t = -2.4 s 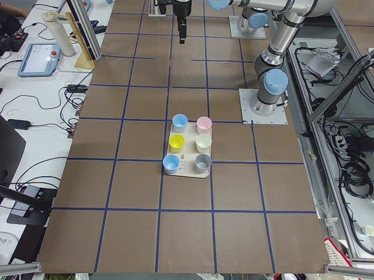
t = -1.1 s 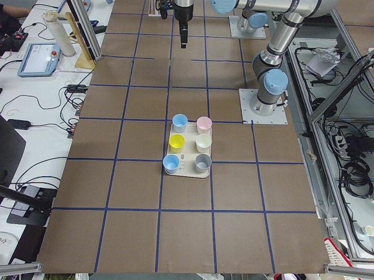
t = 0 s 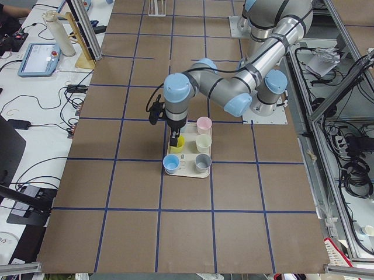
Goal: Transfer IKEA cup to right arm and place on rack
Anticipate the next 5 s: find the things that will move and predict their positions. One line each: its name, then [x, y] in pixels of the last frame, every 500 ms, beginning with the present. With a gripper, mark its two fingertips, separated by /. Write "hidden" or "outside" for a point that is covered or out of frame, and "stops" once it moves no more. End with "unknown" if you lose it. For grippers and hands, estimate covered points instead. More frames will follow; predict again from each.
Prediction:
light blue cup: [171, 164] hidden hidden hidden hidden hidden [172, 149] hidden hidden hidden hidden
black gripper: [173, 146]/[175, 134] [173, 158]/[174, 146] [172, 171]/[174, 157] [172, 183]/[174, 169] [171, 181]/[173, 169] [168, 174]/[171, 162] [165, 165]/[168, 154] [169, 121]/[170, 112] [174, 73]/[173, 67] [180, 36]/[178, 32] [188, 15]/[187, 11]

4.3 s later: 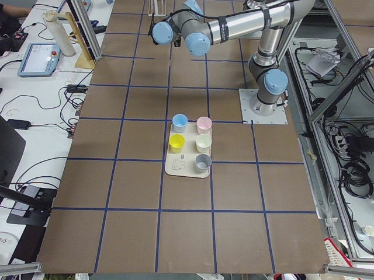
black gripper: [177, 45]/[174, 41] [185, 24]/[183, 20] [192, 3]/[191, 1] outside outside outside outside outside outside outside outside

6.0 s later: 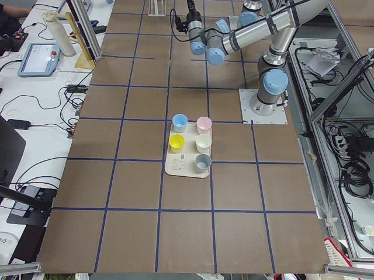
black gripper: [191, 2]/[189, 0] [175, 22]/[174, 19] [166, 48]/[163, 43] [162, 64]/[159, 58] [167, 41]/[167, 35] [174, 42]/[175, 36] [181, 43]/[182, 36] stops

